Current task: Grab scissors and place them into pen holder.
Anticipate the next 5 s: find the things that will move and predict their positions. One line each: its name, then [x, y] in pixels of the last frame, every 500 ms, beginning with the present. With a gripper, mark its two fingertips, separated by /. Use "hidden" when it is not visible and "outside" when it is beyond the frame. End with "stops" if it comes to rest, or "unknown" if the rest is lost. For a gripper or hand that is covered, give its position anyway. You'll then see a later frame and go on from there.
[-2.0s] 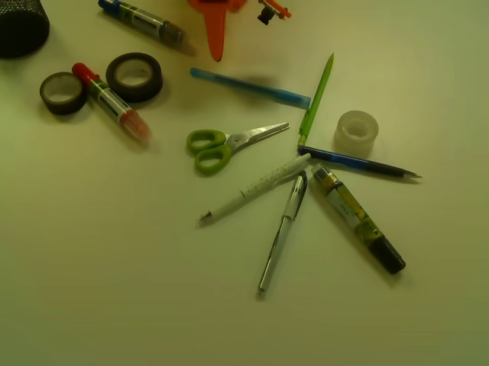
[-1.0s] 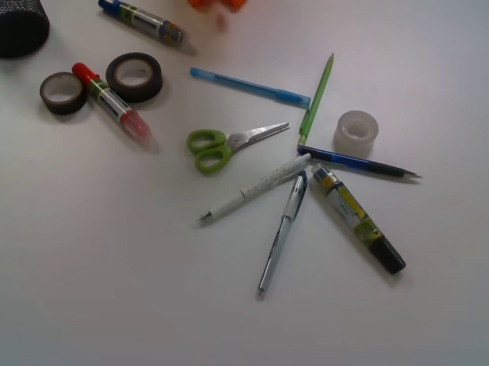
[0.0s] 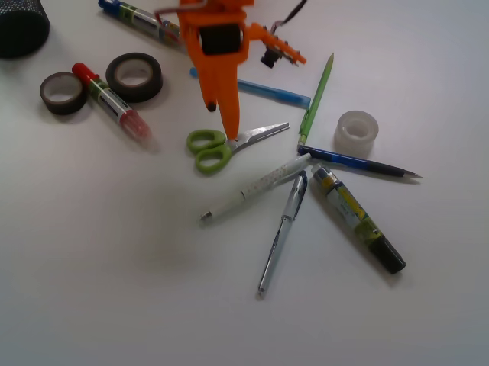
green-handled scissors: [226, 145] [226, 145] [226, 145] [225, 145] [224, 146] [222, 145] [215, 143] [225, 142] [237, 151] [237, 147] [235, 139]
gripper: [215, 116]/[224, 143] [195, 107]/[194, 144] [221, 112]/[222, 133] [214, 122]/[214, 144] [210, 128]/[210, 151] [213, 130]/[212, 145] [208, 130]/[207, 142] [212, 129]/[212, 129] [213, 130]/[212, 147] [213, 129]/[213, 131] [213, 117]/[213, 119]

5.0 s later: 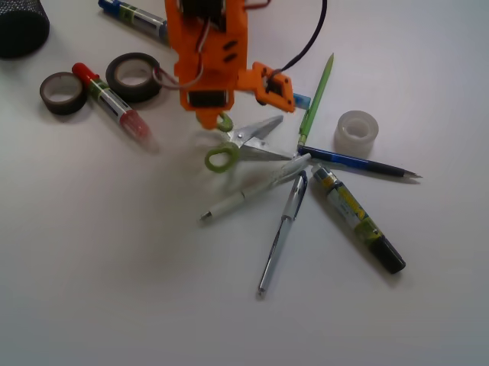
green-handled scissors: [238, 139] [195, 138] [175, 138] [175, 138] [175, 138] [176, 138] [179, 139] [183, 122] [180, 91] hidden hidden
red marker: [112, 102] [102, 105] [96, 106] stops
gripper: [213, 120]/[213, 122] [144, 49]/[144, 49] [145, 55]/[143, 57] [191, 84]/[173, 113] [208, 95]/[200, 126] [206, 101]/[197, 131] [218, 120]/[210, 151] [219, 118]/[218, 120] [207, 83]/[207, 85] outside outside

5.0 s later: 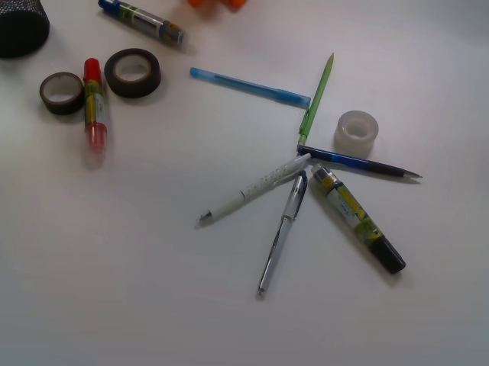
gripper: outside outside outside outside outside outside outside outside [212, 38]/[209, 34] [218, 59]/[218, 59] [226, 55]/[226, 55]

